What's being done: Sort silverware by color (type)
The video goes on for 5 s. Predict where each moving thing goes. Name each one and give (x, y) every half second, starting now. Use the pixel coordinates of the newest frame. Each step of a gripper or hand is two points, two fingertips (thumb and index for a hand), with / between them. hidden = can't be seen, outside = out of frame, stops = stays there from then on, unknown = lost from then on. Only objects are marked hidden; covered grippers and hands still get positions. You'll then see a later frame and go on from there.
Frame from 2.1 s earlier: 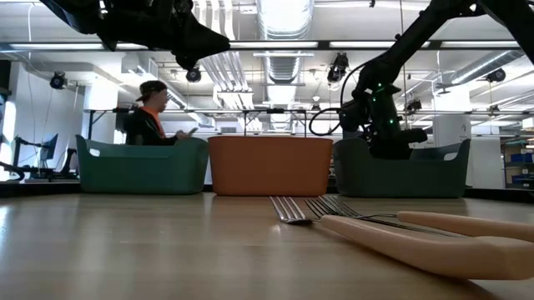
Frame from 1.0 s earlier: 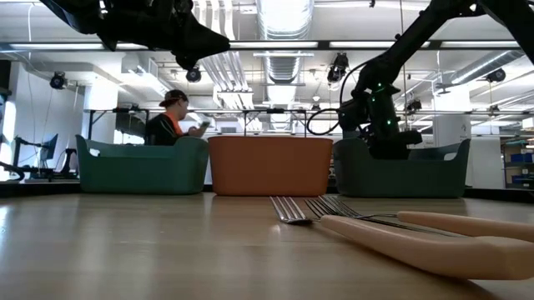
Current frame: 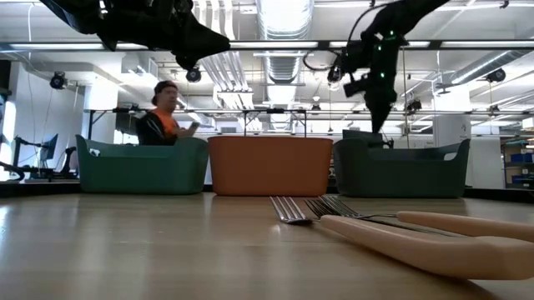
green smartphone: (193, 127) (167, 130) (167, 119) (170, 125) (164, 119) (149, 117) (130, 105) (101, 96) (79, 90) (67, 78) (64, 72)
human hand: (188, 129)/(193, 133) (166, 128)/(173, 132) (164, 118)/(173, 122) (169, 123)/(176, 127) (160, 118)/(170, 122) (142, 114)/(151, 122) (122, 102)/(132, 107) (95, 94)/(105, 97) (72, 87)/(83, 89) (57, 74)/(71, 77) (53, 67)/(67, 69)
robot's right gripper: (375, 136)/(375, 136) (347, 115)/(350, 116) (334, 105)/(339, 108) (329, 90)/(337, 97) (343, 64)/(353, 73) (376, 68)/(387, 77) (495, 104)/(512, 108) outside outside outside outside

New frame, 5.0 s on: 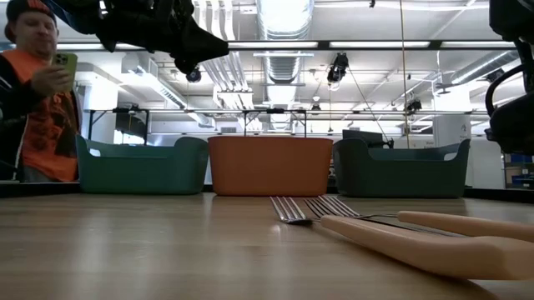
silver metal fork: hidden (523, 199) (488, 163) (362, 83) (287, 57) (262, 70) (248, 84) (248, 102) (264, 127) (271, 139) (277, 151)
green smartphone: (64, 72) (61, 67) (86, 107) (101, 110) (104, 111) (94, 109) (80, 106) (143, 118) hidden hidden hidden
human hand: (53, 67)/(67, 69) (48, 62)/(63, 63) (74, 98)/(90, 109) (87, 102)/(103, 112) (92, 105)/(107, 113) (87, 103)/(99, 111) (78, 99)/(87, 108) (145, 117)/(156, 124) (200, 126)/(205, 133) outside outside
robot's left gripper: (227, 51)/(226, 47) (227, 51)/(226, 47) (227, 51)/(226, 47) (227, 50)/(226, 46) (225, 58)/(225, 55) (210, 58)/(211, 57) (198, 72)/(200, 72) (190, 74)/(193, 74) (186, 76)/(189, 77) (203, 80)/(205, 78) (206, 84)/(208, 82)
robot's right gripper: outside outside outside (351, 60)/(351, 61) (284, 59)/(284, 59) (256, 65)/(256, 65) (246, 77)/(246, 77) (245, 92)/(245, 92) (261, 123)/(261, 123) (265, 139)/(265, 139) (267, 142)/(267, 142)

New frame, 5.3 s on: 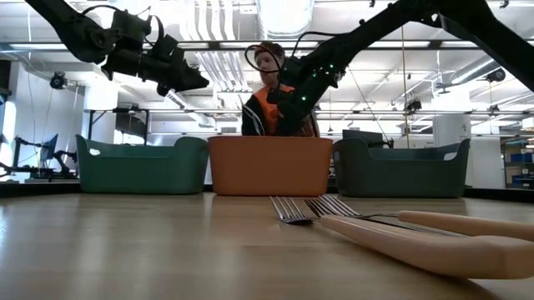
robot's left gripper: (206, 85)/(207, 83) (204, 85)/(206, 84) (201, 90)/(203, 89) (201, 91)/(203, 91) (191, 85)/(193, 85) (183, 76)/(186, 74) (195, 70)/(197, 67) (215, 79)/(217, 75) (215, 77)/(217, 73) (218, 60)/(220, 57) (218, 66)/(220, 62)
robot's right gripper: (270, 145)/(270, 145) (277, 150)/(277, 150) (273, 155)/(273, 155) (273, 161)/(274, 161) (273, 161)/(273, 161) (273, 161)/(273, 161) (273, 161)/(273, 161) (273, 161)/(273, 161) (273, 161)/(273, 161) (269, 149)/(270, 149) (248, 95)/(249, 95)

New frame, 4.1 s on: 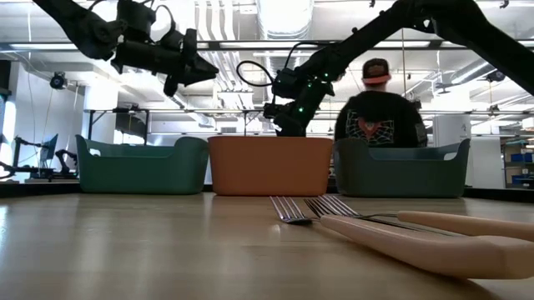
robot's left gripper: (215, 75)/(217, 71) (218, 62)/(220, 58) (217, 68)/(220, 64) (219, 75)/(221, 71) (232, 70)/(233, 66) (220, 91)/(218, 87) (221, 82)/(218, 77) (236, 63)/(233, 60) (235, 63)/(232, 60) (210, 65)/(206, 62) (196, 66)/(192, 62)
robot's right gripper: (273, 161)/(273, 161) (264, 135)/(264, 136) (249, 89)/(250, 90) (264, 64)/(265, 65) (269, 47)/(269, 48) (300, 30)/(300, 30) (297, 5)/(297, 5) outside (333, 40)/(333, 40) (424, 164)/(424, 164) (393, 174)/(405, 178)

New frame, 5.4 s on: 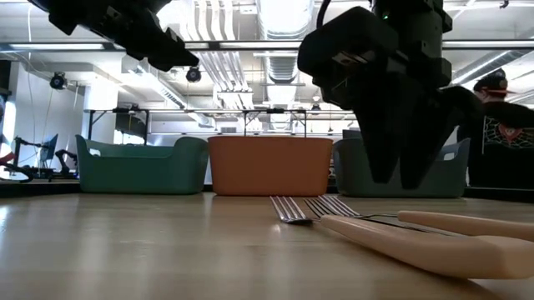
fork with peach handle: (446, 221) (451, 221) (459, 219) (339, 109) (280, 78) (244, 66) (245, 77) (248, 79) (239, 88) (201, 81) (173, 108)
robot's left gripper: (195, 61)/(191, 58) (198, 57)/(193, 54) (200, 54)/(196, 51) (204, 15)/(199, 11) (200, 1)/outside (227, 27)/(224, 16) (242, 52)/(247, 40) (249, 52)/(250, 51) (247, 50)/(247, 50) (212, 50)/(212, 50) (171, 78)/(171, 78)
robot's right gripper: (385, 173)/(410, 181) (401, 229)/(423, 229) (411, 218)/(413, 218) (318, 106)/(319, 106) (244, 37)/(245, 37) (233, 39)/(233, 40) (238, 66)/(239, 66) (242, 69)/(243, 69) (239, 69)/(247, 70) (242, 69)/(252, 70) (242, 70)/(253, 71)

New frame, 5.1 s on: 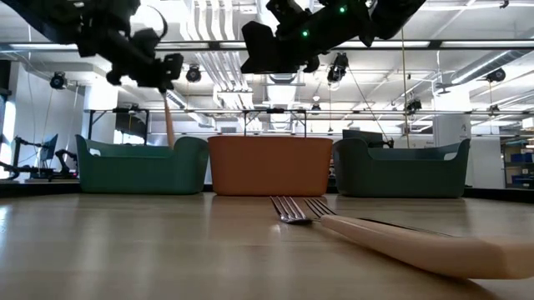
fork with peach handle: (168, 115) (171, 137) hidden hidden hidden hidden hidden hidden hidden hidden hidden
robot's left gripper: (172, 86)/(172, 86) (174, 111)/(174, 111) (176, 117)/(176, 117) (153, 141)/(153, 141) (139, 165)/(139, 165) (162, 140)/(162, 140) (210, 79)/(210, 79) (209, 29)/(209, 29) outside outside outside
robot's right gripper: (242, 70)/(253, 71) (243, 73)/(253, 74) (244, 77)/(254, 77) (246, 80)/(256, 80) (251, 81)/(260, 81) (249, 70)/(257, 75) (256, 59)/(262, 71) (276, 30)/(285, 53) (371, 90)/(385, 113) (379, 209)/(391, 210) (349, 198)/(365, 199)

